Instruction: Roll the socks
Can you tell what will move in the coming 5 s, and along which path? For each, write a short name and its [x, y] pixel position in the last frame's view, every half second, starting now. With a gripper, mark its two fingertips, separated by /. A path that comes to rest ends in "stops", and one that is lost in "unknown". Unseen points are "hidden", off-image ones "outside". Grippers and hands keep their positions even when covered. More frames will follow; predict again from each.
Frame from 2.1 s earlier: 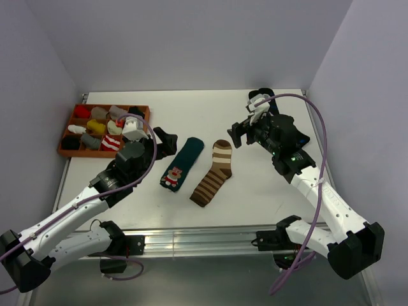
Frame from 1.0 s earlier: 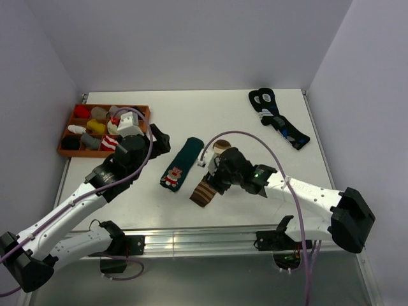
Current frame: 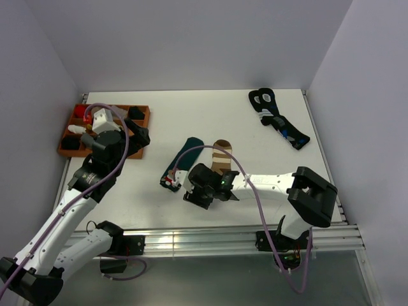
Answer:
brown striped sock: [215, 174] [215, 174] [215, 174] [214, 174] [215, 174] [220, 167] stops
robot's left gripper: [127, 139]/[145, 129] [128, 139]/[147, 130] [130, 139]/[148, 130] [130, 139]/[148, 130] [132, 140]/[150, 132] [139, 145]/[147, 142] [172, 155]/[173, 155] [196, 169]/[199, 171] [205, 182]/[210, 185] [211, 182]/[215, 185] [213, 184]/[216, 188]
robot's right gripper: [197, 204]/[200, 193] [193, 203]/[197, 193] [194, 204]/[198, 194] [193, 206]/[197, 197] [195, 202]/[195, 201] [205, 191]/[205, 190] [212, 195]/[212, 195] [214, 192]/[214, 192] [216, 192]/[216, 192] stops

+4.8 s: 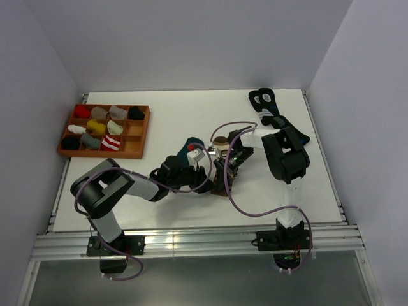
brown striped sock: [223, 166] [224, 166] [224, 166] [226, 168] [226, 165] [228, 163] [230, 162] [231, 161] [231, 161] [230, 161] [224, 160]
robot's left gripper: [212, 183]/[216, 187] [213, 185]/[217, 188] [217, 187]/[217, 187] [218, 192]/[218, 192] [220, 188]/[220, 188] [224, 186]/[224, 186] [228, 184]/[228, 184] [229, 185]/[229, 185] [229, 185]/[229, 185] [228, 185]/[228, 185] [217, 183]/[217, 183]
robot's right gripper: [217, 191]/[217, 191] [218, 191]/[218, 191] [218, 190]/[219, 190] [218, 183]/[221, 181] [228, 172]/[232, 170] [238, 168]/[241, 165] [237, 188]/[238, 182] [236, 193]/[236, 186] [235, 192]/[235, 183] [233, 188]/[233, 185] [224, 186]/[224, 185]

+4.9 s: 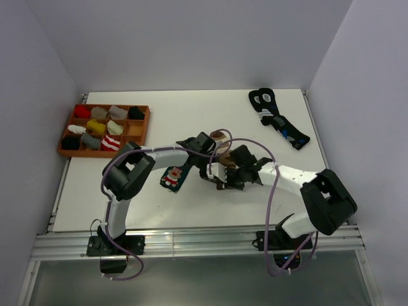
brown striped sock: [225, 159] [218, 161] [219, 163] [222, 166] [222, 167] [222, 167] [211, 165] [210, 166] [212, 167] stops
dark green sock with bear motif: [182, 164] [182, 164] [182, 164] [182, 164] [182, 164] [182, 164] [176, 164] [175, 164] [171, 170] stops
robot's left gripper: [221, 183]/[221, 183] [206, 184]/[206, 184] [203, 181]/[205, 180] [202, 164]/[209, 160] [208, 145]/[216, 142] [211, 145]/[211, 145] [192, 144]/[192, 144] [190, 146]/[190, 146] [185, 161]/[191, 159] [203, 174]/[209, 175] [216, 183]/[219, 185]
robot's right gripper: [227, 187]/[227, 186] [214, 188]/[214, 187] [220, 192]/[220, 191] [223, 195]/[223, 194] [223, 196]/[224, 195] [224, 197]/[224, 195] [221, 193]/[222, 192] [221, 192]/[222, 191] [222, 193]/[222, 193] stops

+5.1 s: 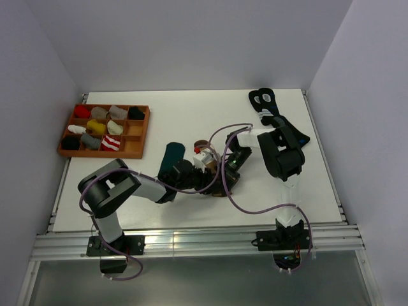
robot's left gripper: [217, 185]/[220, 187] [218, 187]/[222, 189] [219, 189]/[221, 190] [222, 189]/[222, 189] [222, 189]/[222, 189] [218, 190]/[218, 190] [217, 191]/[217, 191] [215, 193]/[215, 193] stops
robot's right gripper: [223, 195]/[223, 195] [224, 194]/[225, 194] [225, 194]/[225, 194] [225, 193]/[227, 192] [228, 189]/[231, 186] [238, 182]/[242, 178] [233, 196]/[234, 186] [225, 201]/[224, 189] [222, 203]/[220, 192] [221, 202]/[220, 193] [219, 198]/[218, 195]

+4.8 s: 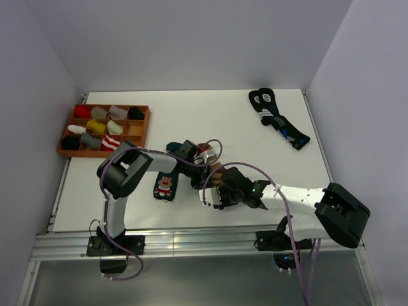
brown striped sock: [214, 170] [213, 171] [215, 175] [215, 176] [216, 176] stops
robot's left gripper: [215, 194]/[215, 194] [211, 194]/[214, 193] [205, 187]/[208, 186] [209, 192]/[213, 192] [216, 186]/[220, 188] [220, 192]/[225, 195] [222, 193]/[224, 195] [224, 194]/[224, 194] [223, 194]/[223, 194] [223, 196]/[223, 196] [220, 197]/[220, 197]
robot's right gripper: [220, 200]/[219, 194] [220, 196]/[220, 194] [227, 200]/[226, 198] [227, 199]/[227, 198] [227, 199]/[227, 199] [226, 199]/[227, 198] [226, 198]/[227, 198] [226, 199]/[228, 197] [232, 185]/[235, 180] [242, 179]/[245, 173] [234, 199]/[235, 188]

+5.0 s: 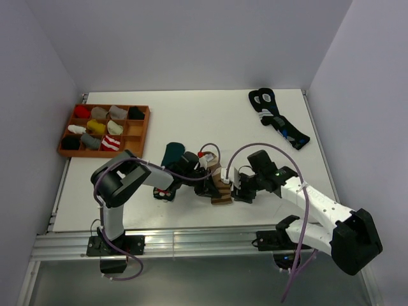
brown striped sock: [218, 178] [218, 178] [218, 178] [217, 179] [215, 180] [216, 180] [216, 180] [216, 180] [216, 181] [217, 183] [217, 188]
robot's left gripper: [220, 197]/[220, 197] [220, 197]/[220, 197] [221, 198]/[221, 198] [218, 198]/[219, 198] [216, 195]/[217, 195] [214, 194]/[216, 194] [209, 192]/[214, 194] [222, 186]/[229, 191] [219, 193]/[225, 198] [223, 197]/[223, 197] [221, 203]/[221, 203]
robot's right gripper: [234, 199]/[234, 188] [230, 206]/[228, 193] [225, 205]/[224, 197] [224, 202]/[224, 198] [229, 202]/[228, 199] [229, 201]/[229, 199] [229, 200]/[229, 198] [229, 199]/[229, 198] [229, 199]/[229, 198] [228, 199]/[229, 197] [227, 184]/[228, 179]

